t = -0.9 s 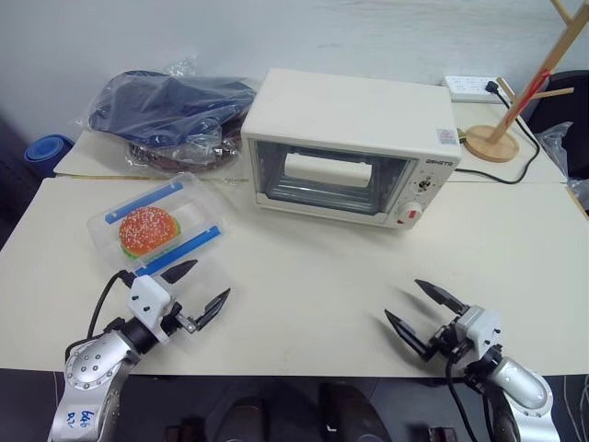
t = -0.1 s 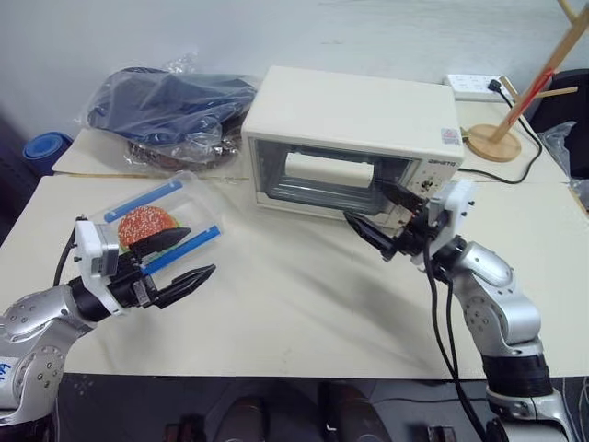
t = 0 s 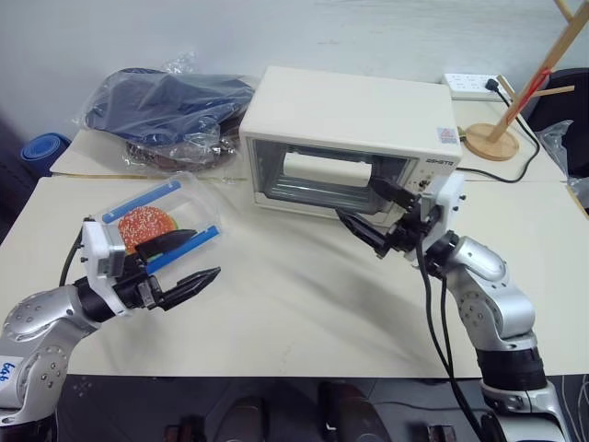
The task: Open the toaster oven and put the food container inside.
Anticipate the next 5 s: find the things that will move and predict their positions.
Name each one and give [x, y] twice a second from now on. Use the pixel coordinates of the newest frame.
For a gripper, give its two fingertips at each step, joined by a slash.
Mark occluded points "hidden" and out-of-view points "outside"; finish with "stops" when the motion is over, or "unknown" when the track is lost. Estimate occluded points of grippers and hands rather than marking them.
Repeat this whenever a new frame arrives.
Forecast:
glass oven door with white handle: [328, 180] [322, 204] [326, 225] [323, 246] [316, 250] [314, 250] [313, 250] [313, 250] [324, 250] [322, 250] [327, 252]
clear plastic food container with blue clips: [157, 227] [157, 227] [166, 224] [166, 224] [162, 224] [158, 225] [153, 228] [138, 238] [283, 224] [317, 229] [324, 230]
toy hamburger with sesame bun: [149, 232] [149, 232] hidden [157, 228] [154, 230] [150, 231] [145, 233] [128, 239] [260, 218] [298, 223] [307, 223]
left gripper: [196, 231]/[221, 268] [194, 199]/[214, 219] [253, 204]/[257, 210] [274, 236]/[274, 240] [169, 237]/[195, 251] [125, 247]/[139, 257] [115, 253]/[114, 256] [89, 246]/[88, 250] [224, 205]/[222, 210] [274, 204]/[273, 208] [241, 247]/[240, 250]
right gripper: [369, 180]/[336, 210] [354, 226]/[324, 267] [364, 249]/[338, 292] [416, 250]/[387, 288] [385, 227]/[365, 277] [369, 232]/[355, 286] [369, 237]/[356, 292] [373, 236]/[355, 288] [426, 268]/[403, 314] [426, 246]/[393, 289] [370, 278]/[360, 293]

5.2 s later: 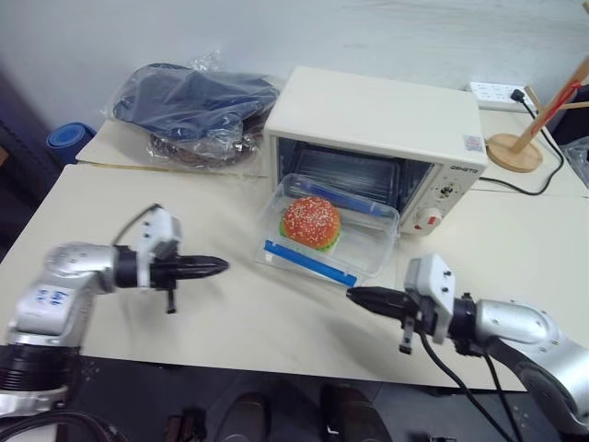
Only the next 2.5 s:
glass oven door with white handle: [329, 252] [326, 250] [323, 247] [322, 247] [320, 237] [330, 186]
clear plastic food container with blue clips: [328, 230] [334, 198] [338, 176] [336, 178] [331, 179] [330, 175]
toy hamburger with sesame bun: [310, 224] [318, 193] [323, 168] [322, 169] [317, 168] [320, 162]
left gripper: [228, 263]/[227, 267] [283, 219]/[285, 222] [279, 198]/[283, 203] [229, 232]/[237, 254] [207, 244]/[212, 293] [191, 222]/[210, 261]
right gripper: [348, 291]/[347, 295] [352, 239]/[351, 241] [360, 214]/[359, 217] [392, 241]/[391, 244] [393, 268]/[391, 272] [393, 207]/[384, 218]

